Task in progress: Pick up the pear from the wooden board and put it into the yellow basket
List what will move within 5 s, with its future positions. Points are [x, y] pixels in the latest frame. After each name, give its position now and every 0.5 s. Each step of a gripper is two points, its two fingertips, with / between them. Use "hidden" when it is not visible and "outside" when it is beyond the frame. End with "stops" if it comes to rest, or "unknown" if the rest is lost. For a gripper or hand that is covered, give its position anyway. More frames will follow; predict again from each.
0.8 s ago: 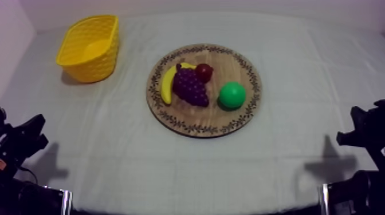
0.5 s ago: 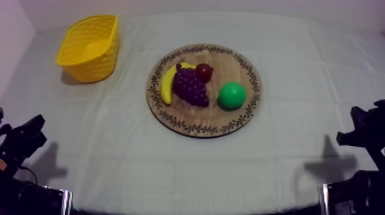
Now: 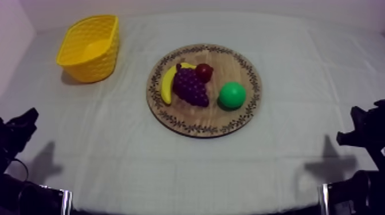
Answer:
green round pear: [232, 95] [232, 95] [232, 95] [232, 95] [232, 95] [232, 95] [232, 95] [232, 95] [232, 95] [192, 52] [134, 22]
robot's left gripper: [36, 115]/[37, 115] [30, 59]/[30, 59] [106, 28]/[106, 28] [197, 61]/[198, 61] [213, 81]/[218, 82] [196, 78]/[242, 88] [196, 81]/[240, 88] [203, 88]/[243, 94] [215, 97]/[243, 103] [199, 61]/[231, 65] [112, 28]/[140, 23]

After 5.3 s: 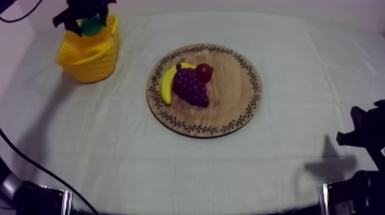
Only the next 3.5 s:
green round pear: [91, 25] [89, 41] [83, 54] [82, 60] [86, 58] stops
robot's left gripper: [82, 39]/[107, 33] [80, 54]/[103, 48] [80, 54]/[101, 47] [79, 44]/[80, 43] [63, 73]/[63, 73] [53, 119]/[53, 119] [43, 120]/[43, 120] [42, 120]/[42, 120]

